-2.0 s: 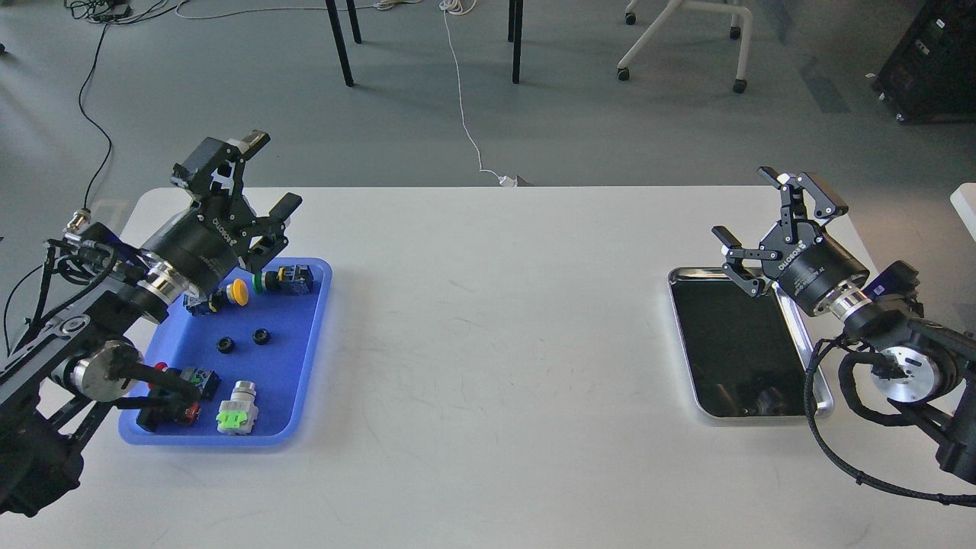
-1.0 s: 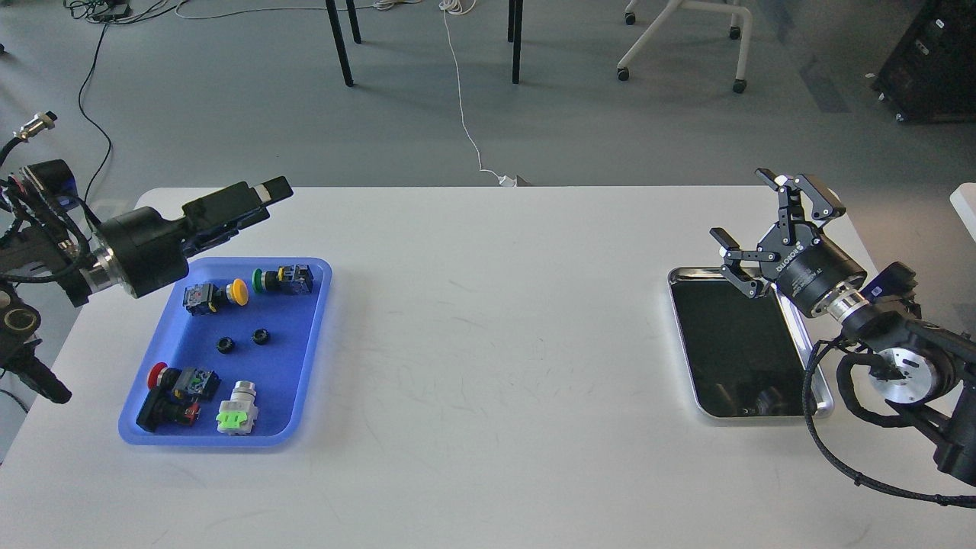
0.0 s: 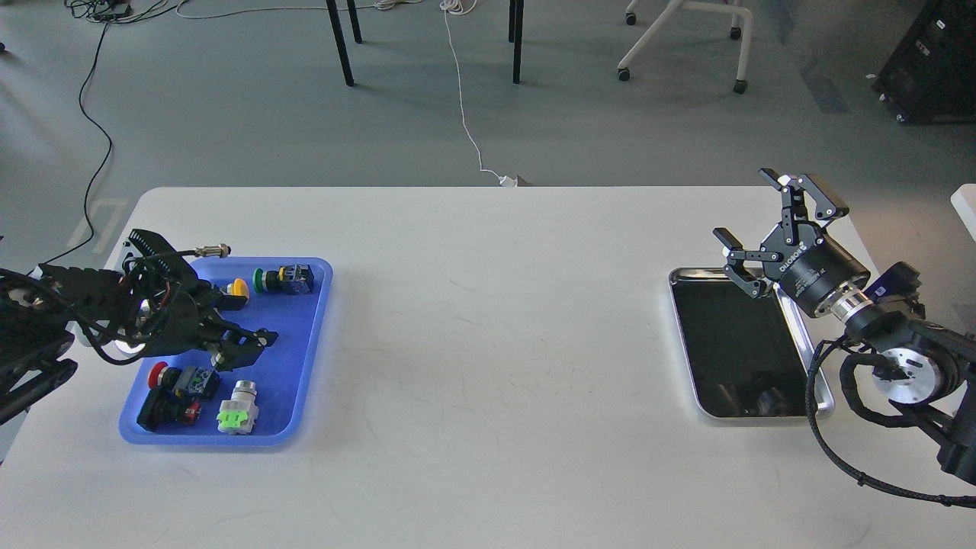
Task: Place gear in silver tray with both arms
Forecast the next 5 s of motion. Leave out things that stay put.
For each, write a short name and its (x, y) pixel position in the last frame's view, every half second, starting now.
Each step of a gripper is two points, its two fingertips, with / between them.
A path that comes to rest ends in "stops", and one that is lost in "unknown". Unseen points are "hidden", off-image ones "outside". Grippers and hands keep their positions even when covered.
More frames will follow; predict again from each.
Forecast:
small black gear: (261, 335) (261, 335) (261, 335) (258, 332) (258, 332) (271, 320) (343, 296) (502, 306) (526, 342) (541, 358) (542, 377)
robot's left gripper: (273, 335)/(248, 309) (266, 343)/(242, 320) (261, 342)/(245, 326) (257, 342)/(247, 333) (254, 344)/(247, 337) (270, 327)/(262, 319) (347, 302)/(342, 292) (502, 312)/(497, 300) (525, 347)/(521, 336) (544, 363)/(539, 352) (546, 385)/(540, 372)
robot's right gripper: (761, 173)/(718, 227) (760, 174)/(717, 228) (760, 174)/(718, 228) (759, 174)/(717, 228) (759, 173)/(717, 227) (760, 171)/(718, 225) (764, 168)/(721, 223) (767, 134)/(722, 191) (728, 34)/(690, 105) (687, 21)/(658, 95) (691, 33)/(663, 104)

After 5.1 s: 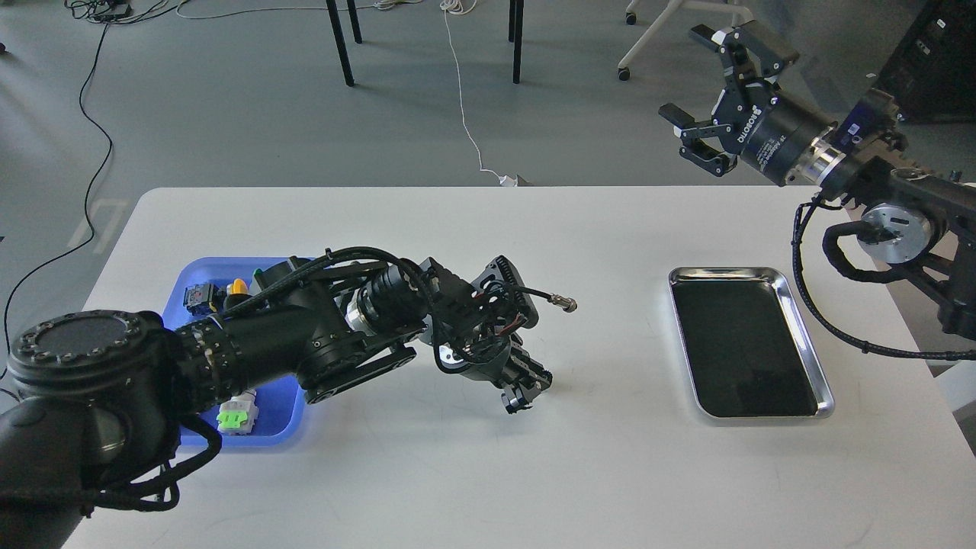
small black gear: (541, 380) (540, 381) (540, 381) (540, 381) (540, 381) (540, 381) (540, 381) (540, 381) (543, 366) (549, 336) (673, 288)
robot's left gripper: (545, 388)/(539, 373) (548, 395)/(527, 345) (497, 205)/(466, 217) (294, 119)/(316, 170) (287, 110)/(313, 162) (281, 102)/(309, 155) (282, 103)/(309, 156) (282, 103)/(309, 156) (281, 103)/(308, 155) (281, 102)/(308, 155) (288, 100)/(316, 153)
robot's right gripper: (692, 34)/(664, 105) (695, 43)/(667, 113) (671, 143)/(678, 196) (597, 297)/(637, 284) (526, 362)/(546, 310) (520, 391)/(530, 346) (528, 400)/(536, 364) (537, 396)/(542, 372) (538, 391)/(540, 380) (543, 349)/(546, 340) (688, 275)/(693, 268)

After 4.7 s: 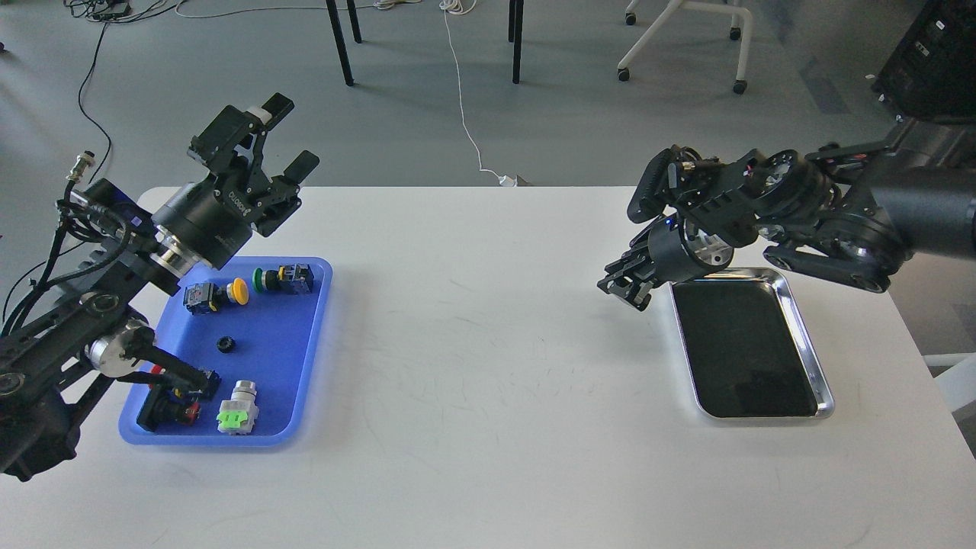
small black gear: (610, 281) (733, 296) (731, 311) (728, 327) (726, 339) stops
small black gear: (226, 345) (226, 345) (226, 345) (226, 345) (226, 345) (226, 345) (226, 345) (226, 345) (226, 345) (227, 344) (256, 319)
robot's left gripper: (281, 101)/(309, 154) (295, 103)/(323, 156) (297, 103)/(325, 156) (298, 102)/(325, 155) (302, 105)/(327, 157) (403, 265)/(372, 261) (283, 344)/(245, 311) (250, 351)/(220, 329) (247, 353)/(224, 336) (236, 348)/(228, 343) (243, 331)/(237, 327)
robot's right gripper: (604, 289)/(608, 281) (730, 304)/(736, 297) (731, 338)/(737, 331) (715, 344)/(752, 312) (680, 211)/(707, 242) (712, 167)/(684, 225) stops

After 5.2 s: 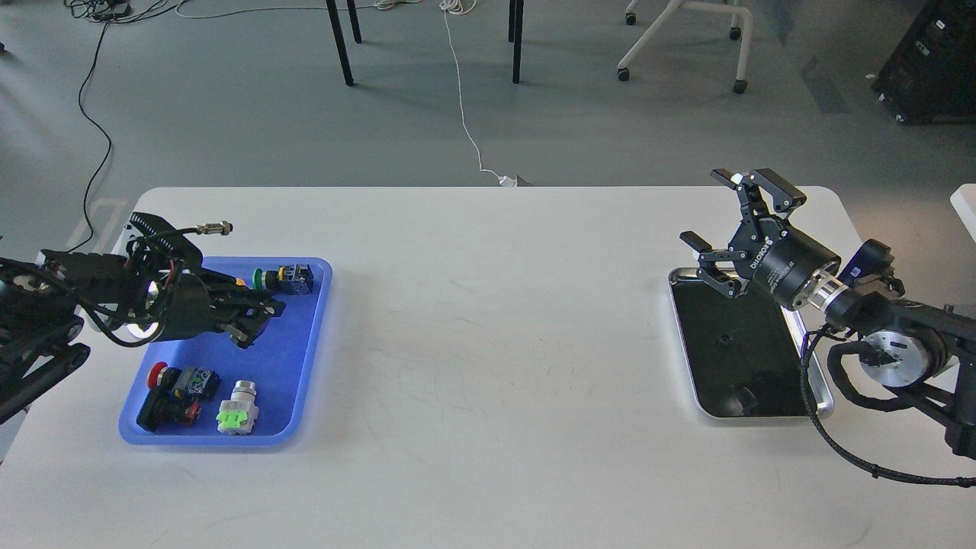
small black gear: (271, 305) (401, 322) (501, 359) (562, 393) (556, 400) stops
robot's left gripper: (288, 303)/(283, 298) (472, 301)/(469, 293) (530, 357)/(527, 349) (581, 398)/(578, 388) (568, 410)/(562, 389) (578, 418)/(563, 367) (577, 206)/(537, 191) (315, 62)/(340, 119) (283, 88)/(320, 143) stops
robot's right gripper: (715, 174)/(685, 231) (728, 172)/(698, 230) (732, 184)/(701, 240) (736, 185)/(706, 242) (736, 186)/(706, 242) (736, 183)/(706, 240) (707, 190)/(695, 246) (621, 279)/(659, 282) (559, 379)/(584, 332) (542, 417)/(554, 365) (548, 429)/(556, 385)

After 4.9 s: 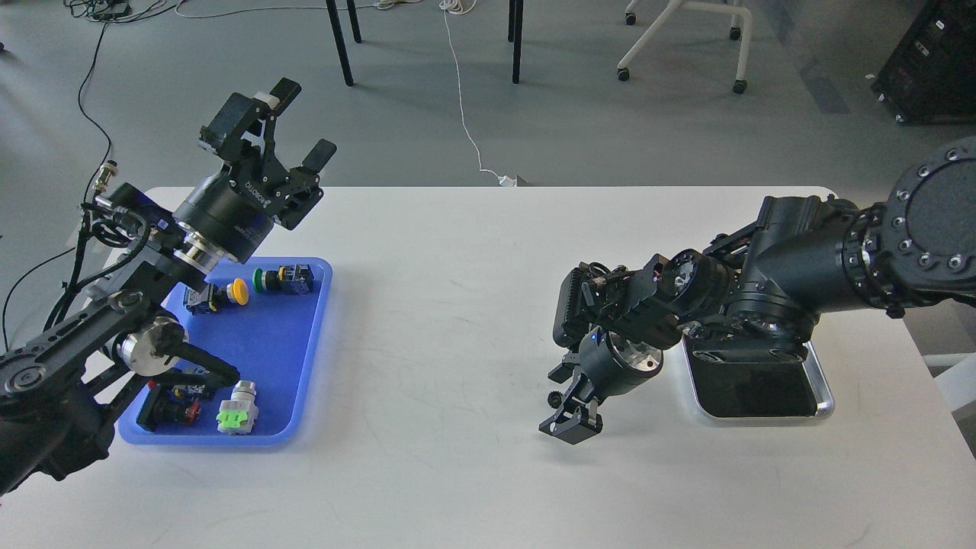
small black gear: (555, 400) (555, 400) (555, 400) (555, 400) (545, 359) (684, 309) (751, 301) (750, 319) stops
robot's right gripper: (549, 430)/(556, 385) (545, 424)/(552, 383) (552, 420)/(558, 388) (553, 410)/(556, 398) (542, 370)/(545, 359) (685, 301)/(690, 291) (752, 307)/(759, 298) (747, 322)/(755, 312) (737, 338)/(768, 300) (699, 235)/(745, 221) (688, 104)/(676, 161)

